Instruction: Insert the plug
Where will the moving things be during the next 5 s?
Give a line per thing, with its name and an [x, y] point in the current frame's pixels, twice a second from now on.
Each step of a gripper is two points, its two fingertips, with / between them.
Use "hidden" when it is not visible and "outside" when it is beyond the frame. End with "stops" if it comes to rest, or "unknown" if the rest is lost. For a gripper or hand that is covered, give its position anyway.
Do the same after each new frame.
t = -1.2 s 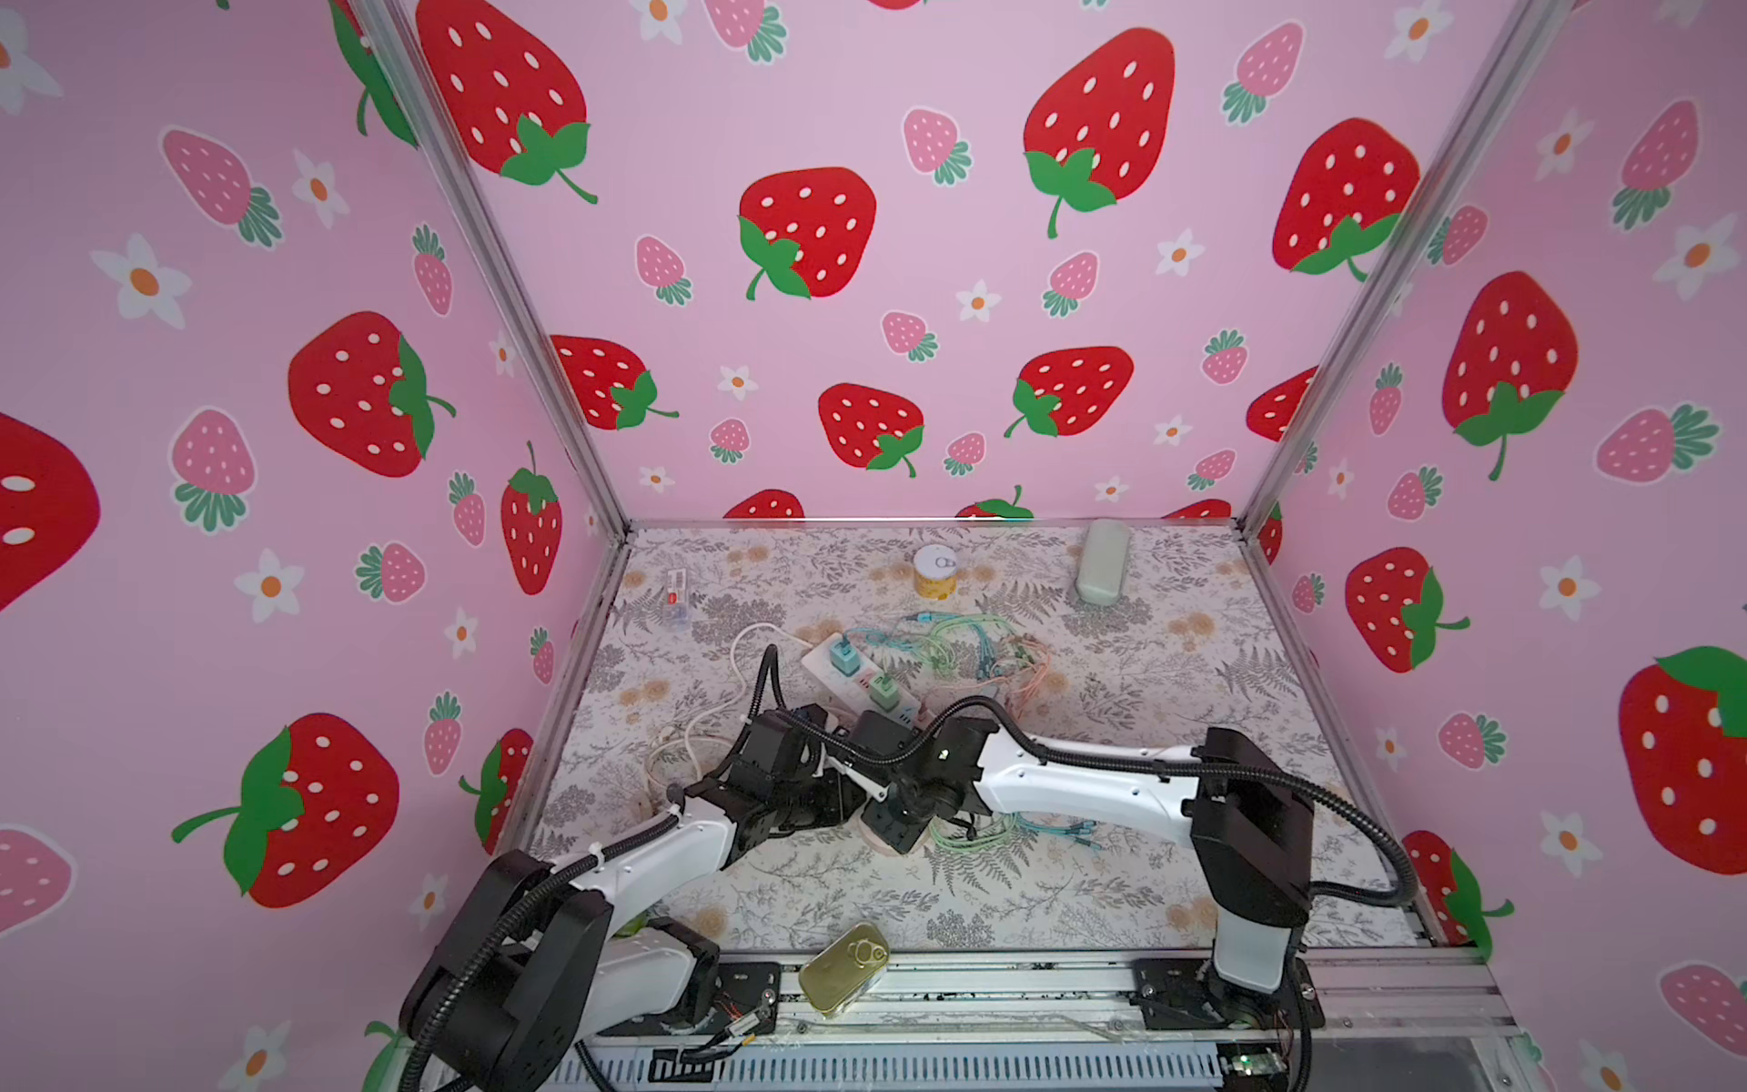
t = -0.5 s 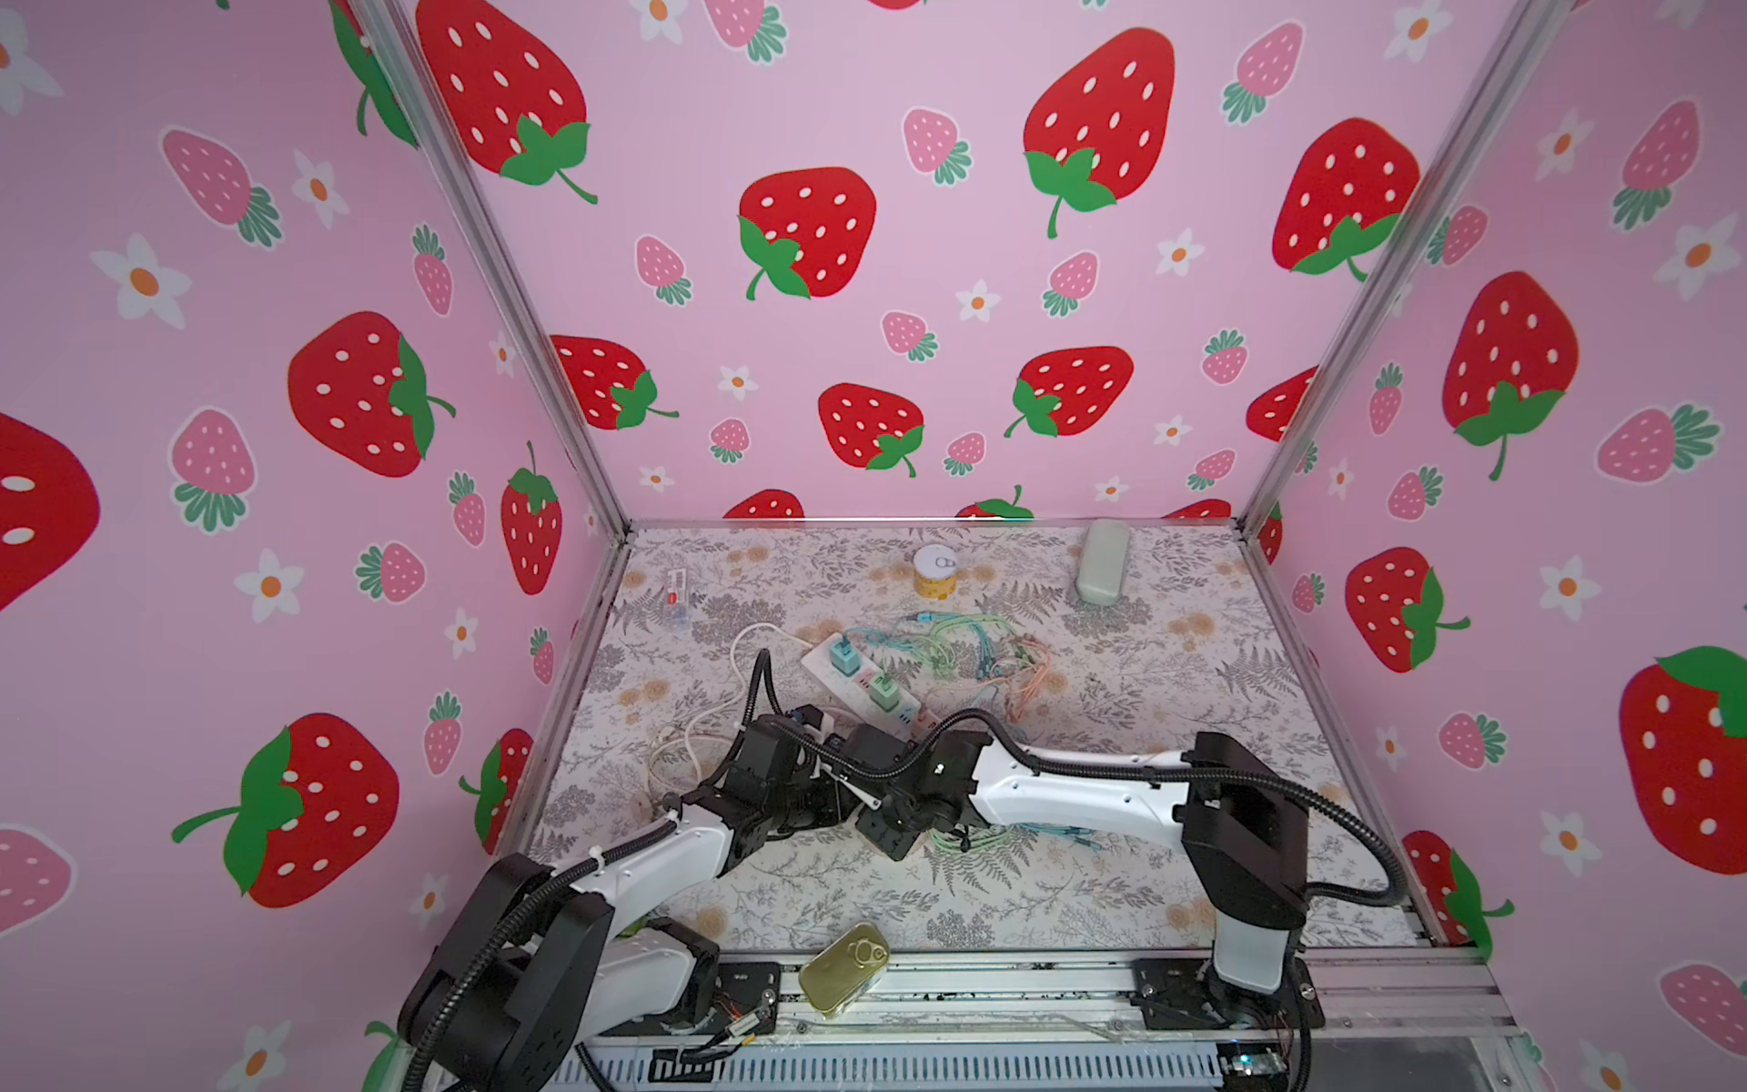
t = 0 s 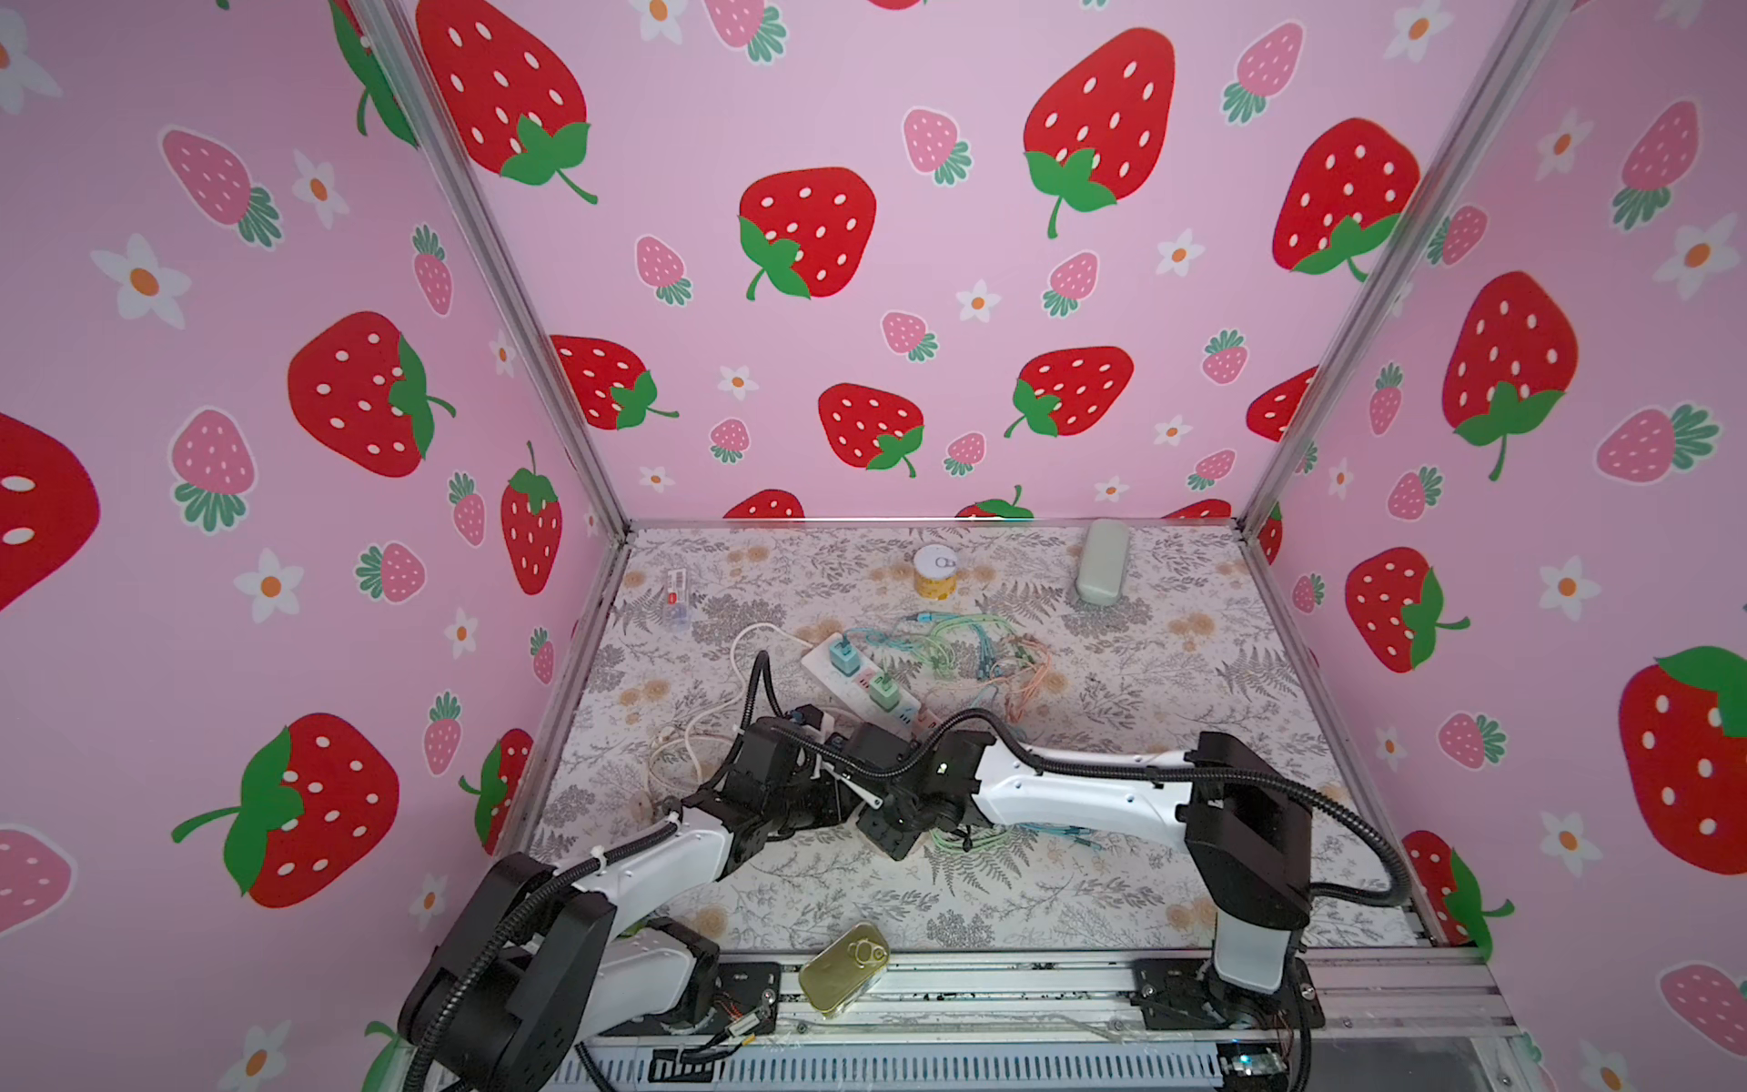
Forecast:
robot's left gripper: [859, 795]/[865, 794] [860, 794]/[865, 794] [858, 796]/[865, 795] [855, 779]/[865, 778] [814, 733]/[850, 730] [743, 690]/[793, 687] [715, 683]/[764, 681] stops
robot's right gripper: [876, 826]/[889, 811] [868, 824]/[890, 800] [870, 813]/[900, 781] [886, 833]/[915, 798] [908, 798]/[932, 761] [990, 671]/[1044, 634] [1100, 654]/[1171, 648] [1159, 682]/[1230, 692] [1155, 667]/[1224, 674] stops

